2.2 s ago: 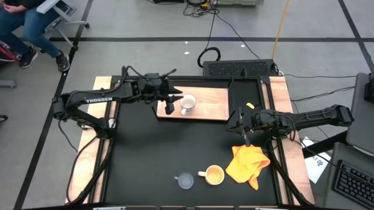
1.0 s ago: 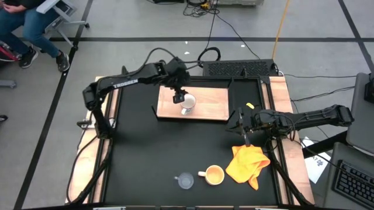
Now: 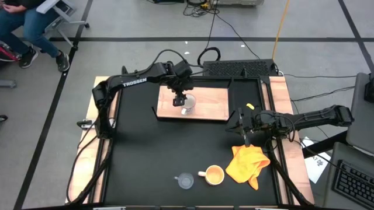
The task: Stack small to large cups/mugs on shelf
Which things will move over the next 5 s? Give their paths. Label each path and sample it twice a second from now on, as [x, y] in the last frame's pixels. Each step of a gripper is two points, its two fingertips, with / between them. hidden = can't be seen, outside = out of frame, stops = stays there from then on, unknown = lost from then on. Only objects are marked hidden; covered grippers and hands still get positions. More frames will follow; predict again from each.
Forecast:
white patterned mug: [188, 103] [188, 103] [188, 103] [187, 102] [187, 101] [187, 100] [184, 99] [180, 99] [176, 100] [172, 100] [173, 101]
left gripper: [179, 100]/[187, 98] [180, 100]/[188, 98] [181, 99]/[186, 98] [183, 99]/[185, 98] [183, 98]/[185, 97] [182, 98]/[185, 96] [180, 96]/[183, 95] [176, 96]/[179, 95] [171, 97]/[174, 95] [168, 97]/[170, 96] [169, 98]/[172, 97]

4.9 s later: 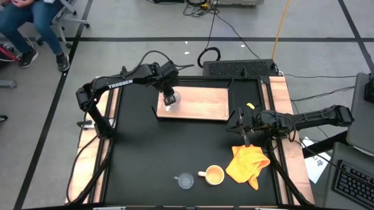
left gripper: [169, 98]/[171, 97] [168, 99]/[174, 96] [164, 93]/[171, 90] [151, 93]/[155, 91] [148, 100]/[149, 97] [153, 110]/[153, 108] [156, 117]/[156, 116] [156, 118]/[156, 117] stops

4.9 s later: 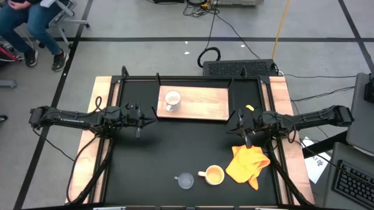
right gripper: [226, 131]/[226, 133] [233, 131]/[237, 140] [226, 140]/[231, 150] [220, 149]/[226, 159] [216, 159]/[223, 169] [218, 168]/[225, 175] [216, 170]/[224, 175] [215, 169]/[223, 174] [214, 171]/[223, 177] stops

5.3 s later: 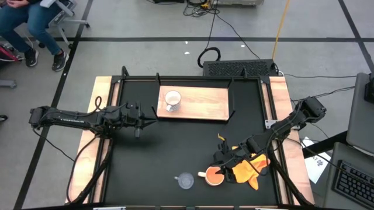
cream mug with orange interior: [214, 176] [214, 176] [214, 175] [214, 175] [214, 171] [212, 166] [208, 159] [204, 151] [200, 147] [195, 144] [192, 142]
right gripper: [215, 173]/[223, 178] [214, 171]/[223, 176] [215, 170]/[221, 174] [216, 167]/[219, 169] [216, 163]/[218, 164] [214, 158]/[216, 160] [211, 151]/[213, 153] [207, 143]/[209, 145] [203, 139]/[205, 141] [197, 137]/[199, 139] [194, 137]/[197, 138]

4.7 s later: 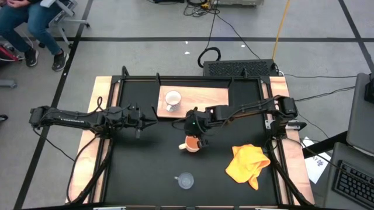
right gripper: [195, 137]/[197, 139] [194, 136]/[196, 138] [193, 136]/[196, 138] [193, 137]/[196, 139] [190, 138]/[197, 140] [187, 138]/[199, 142] [188, 136]/[200, 141] [193, 135]/[205, 140] [207, 138]/[218, 143] [218, 141]/[224, 145] [223, 142]/[225, 143]

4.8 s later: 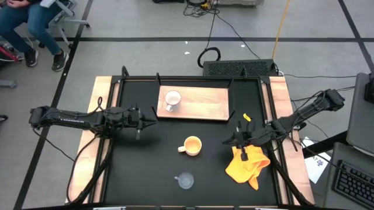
left gripper: [157, 123]/[157, 121] [157, 122]/[157, 121] [158, 122]/[158, 120] [162, 127]/[162, 123] [169, 136]/[172, 129] [176, 143]/[182, 136] [186, 145]/[192, 139] [192, 144]/[196, 138] [193, 143]/[198, 137] [196, 144]/[203, 138] [198, 142]/[204, 137]

